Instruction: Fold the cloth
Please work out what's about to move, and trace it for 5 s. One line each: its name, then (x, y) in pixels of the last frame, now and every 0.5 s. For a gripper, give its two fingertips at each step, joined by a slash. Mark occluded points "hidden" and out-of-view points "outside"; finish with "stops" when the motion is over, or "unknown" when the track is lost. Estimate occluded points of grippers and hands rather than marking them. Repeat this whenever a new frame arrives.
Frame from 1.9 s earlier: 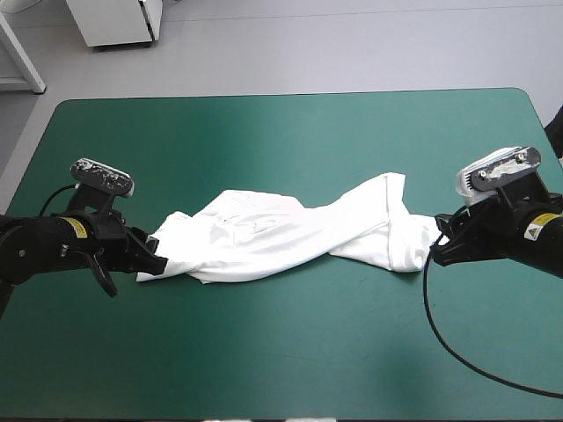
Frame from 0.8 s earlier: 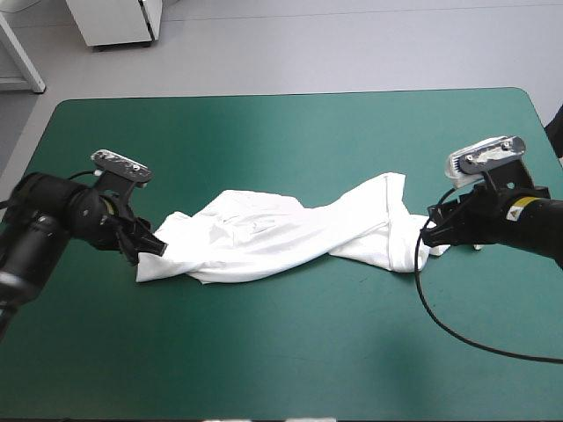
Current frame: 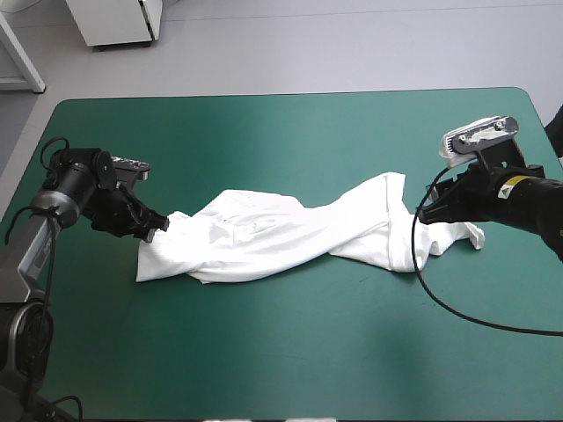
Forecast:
white t-shirt: (305, 231) (305, 231) (305, 231) (307, 234) (307, 234) (307, 232) (312, 204) (301, 237) (302, 269) (291, 252) (282, 246)
left gripper: (164, 229)/(148, 242) (167, 240)/(158, 251) (165, 251)/(162, 254) (172, 251)/(168, 255) (172, 251)/(168, 254) (169, 244)/(166, 247) (148, 177)/(146, 182) (97, 157)/(98, 165) (50, 147)/(53, 157) (129, 134)/(128, 141) (205, 142)/(203, 146)
right gripper: (431, 189)/(437, 213) (432, 185)/(438, 210) (418, 177)/(428, 204) (374, 153)/(384, 171) (383, 171)/(390, 183) (379, 177)/(382, 181) (406, 128)/(408, 134) outside (557, 134)/(560, 145) (450, 128)/(452, 135) (386, 144)/(391, 148)

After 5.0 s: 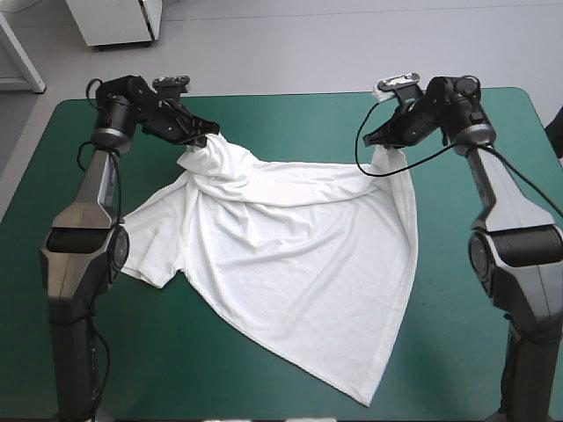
white t-shirt: (282, 246) (282, 246) (284, 246) (284, 246) (284, 246) (284, 246) (284, 246) (282, 246) (241, 236) (210, 231) (201, 229)
left gripper: (205, 142)/(202, 146) (212, 141)/(207, 149) (213, 138)/(204, 152) (187, 191)/(180, 207) (168, 225)/(161, 242) (167, 198)/(156, 212) (162, 204)/(155, 212) (140, 216)/(136, 220) (74, 204)/(71, 208) (49, 193)/(45, 198) (63, 169)/(55, 181)
right gripper: (386, 144)/(390, 148) (391, 141)/(402, 146) (408, 149)/(422, 154) (425, 181)/(439, 200) (437, 211)/(450, 240) (431, 236)/(445, 263) (427, 244)/(442, 271) (425, 243)/(440, 270) (418, 241)/(432, 268) (411, 242)/(425, 270) (408, 244)/(423, 271)

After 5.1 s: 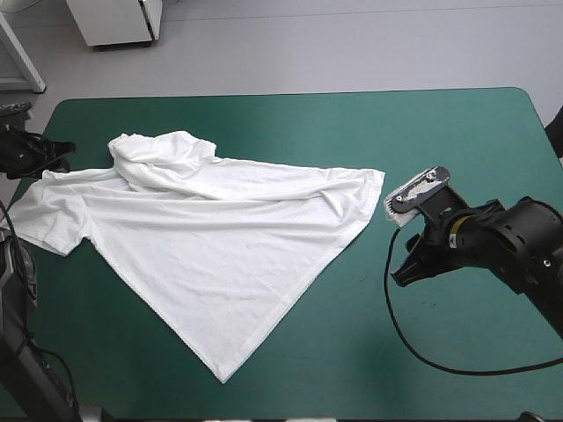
left gripper: (68, 163)/(57, 177) (153, 209)/(141, 230) (197, 261)/(181, 285) (215, 317)/(196, 341) (232, 360)/(210, 383) (228, 362)/(213, 377) (216, 365)/(210, 368) (217, 371)/(212, 373) (219, 380)/(214, 382) stops
right gripper: (408, 244)/(423, 271) (405, 249)/(422, 278) (404, 251)/(423, 281) (404, 251)/(423, 281) (405, 251)/(424, 281) (405, 251)/(424, 281) (405, 251)/(424, 281) (364, 189)/(383, 211) (363, 167)/(380, 180) (360, 180)/(369, 188) (362, 184)/(367, 188)

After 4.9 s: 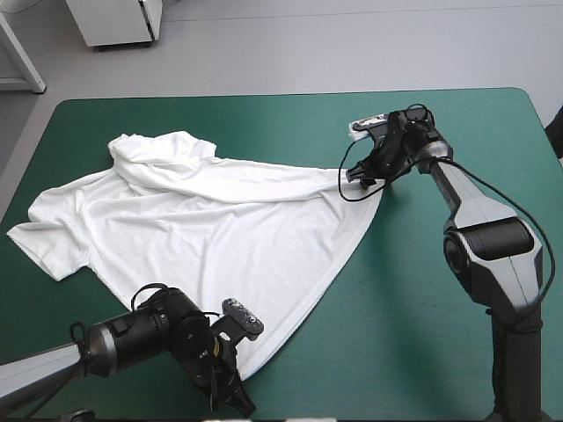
white t-shirt: (204, 240) (204, 240) (221, 228) (288, 197) (337, 262) (334, 252) (335, 250) (334, 246) (332, 247) stops
left gripper: (220, 382)/(215, 385) (219, 380)/(214, 382) (217, 349)/(213, 353) (179, 257)/(179, 265) (123, 185)/(125, 195) (117, 105)/(118, 114) (181, 95)/(180, 101) (210, 108)/(209, 114) (220, 115)/(218, 121) (221, 130)/(218, 137) (214, 150)/(208, 160)
right gripper: (362, 183)/(368, 187) (362, 185)/(367, 190) (376, 164)/(381, 169) (464, 95)/(467, 102) outside (486, 94)/(488, 102) (450, 95)/(452, 102) (418, 93)/(421, 98) (415, 107)/(418, 112) (406, 125)/(411, 129) (411, 135)/(418, 146)

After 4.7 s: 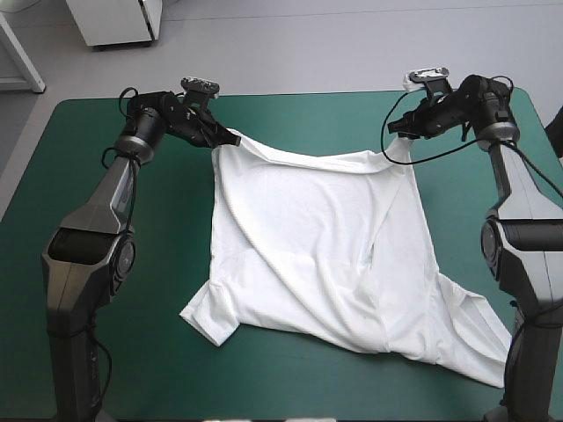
left gripper: (222, 138)/(217, 145) (207, 162)/(198, 176) (193, 185)/(179, 206) (198, 221)/(184, 242) (210, 261)/(197, 280) (220, 296)/(207, 313) (220, 304)/(207, 315) (225, 317)/(220, 322) (226, 323)/(223, 327) (227, 325)/(223, 328) (217, 336)/(212, 340)
right gripper: (402, 134)/(408, 138) (420, 137)/(429, 154) (438, 141)/(449, 169) (441, 167)/(455, 199) (440, 200)/(456, 232) (440, 229)/(458, 261) (447, 239)/(465, 271) (444, 269)/(462, 296) (438, 284)/(453, 304) (440, 297)/(448, 306) (450, 301)/(455, 306)

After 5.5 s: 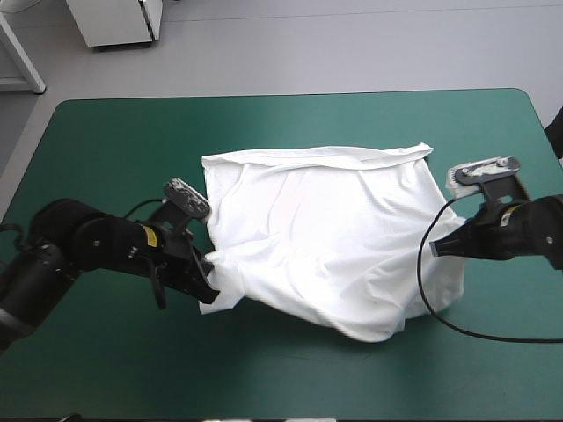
white t-shirt: (333, 237) (332, 219) (296, 283) (326, 313) (325, 300) (320, 282) (317, 268) stops
left gripper: (211, 265)/(208, 271) (132, 154)/(132, 163) (17, 149)/(21, 163) (149, 194)/(150, 204) (180, 189)/(178, 197) (197, 177)/(194, 184) (210, 166)/(202, 172) (209, 161)/(193, 172) (191, 233)/(179, 252) (179, 321)/(170, 347) (182, 337)/(173, 365)
right gripper: (464, 229)/(467, 236) (514, 138)/(515, 146) outside (489, 171)/(491, 179) (461, 166)/(464, 173) (429, 160)/(433, 165) (404, 154)/(412, 159) (407, 142)/(420, 153) (427, 180)/(440, 205) (433, 248)/(448, 281) (431, 253)/(448, 287)

